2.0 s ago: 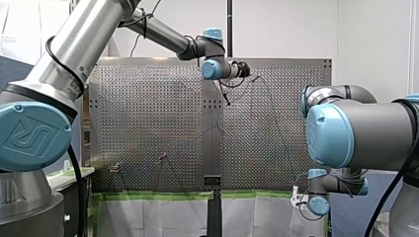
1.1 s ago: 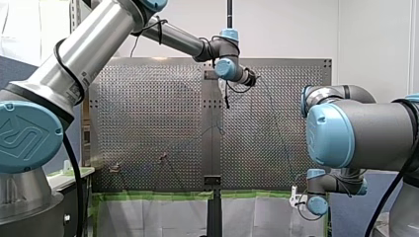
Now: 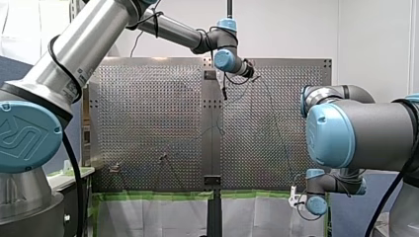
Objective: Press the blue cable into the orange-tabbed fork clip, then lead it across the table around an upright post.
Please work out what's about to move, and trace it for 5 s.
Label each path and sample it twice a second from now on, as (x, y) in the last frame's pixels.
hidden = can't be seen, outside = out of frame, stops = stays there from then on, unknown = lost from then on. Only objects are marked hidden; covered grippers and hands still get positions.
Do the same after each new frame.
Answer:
robot's left gripper: (251, 71) (246, 74) (243, 75) (245, 74) (248, 85) (248, 86) (245, 89) (236, 93) (227, 98) (220, 105) (209, 119)

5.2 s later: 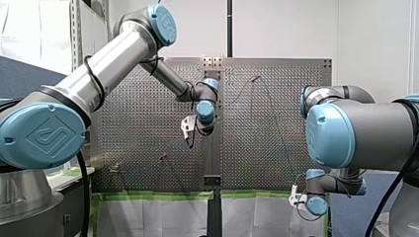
robot's left gripper: (208, 128) (206, 139) (202, 145) (207, 153) (200, 146) (195, 141) (190, 143) (188, 149) (185, 151) (185, 157) (180, 166)

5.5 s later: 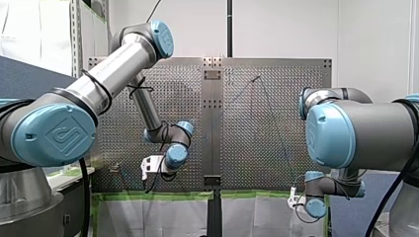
robot's left gripper: (168, 172) (157, 172) (152, 171) (146, 169) (143, 168) (144, 168) (145, 171) (144, 172) (145, 167) (143, 162) (143, 161)

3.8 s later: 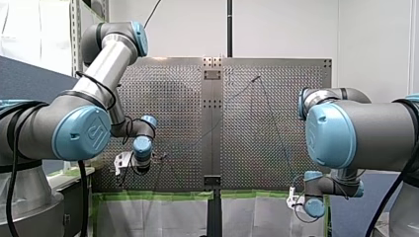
blue cable: (214, 129) (214, 129) (215, 130) (215, 131) (216, 134) (218, 136) (218, 138) stops
robot's left gripper: (143, 168) (143, 163) (143, 162) (143, 157) (144, 158) (147, 164) (156, 157) (158, 158) (161, 157) (161, 160) (158, 161)

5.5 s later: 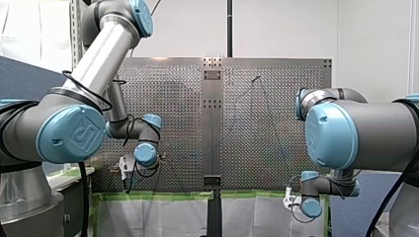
robot's left gripper: (153, 163) (158, 167) (163, 171) (160, 176) (178, 169) (193, 163) (187, 165) stops

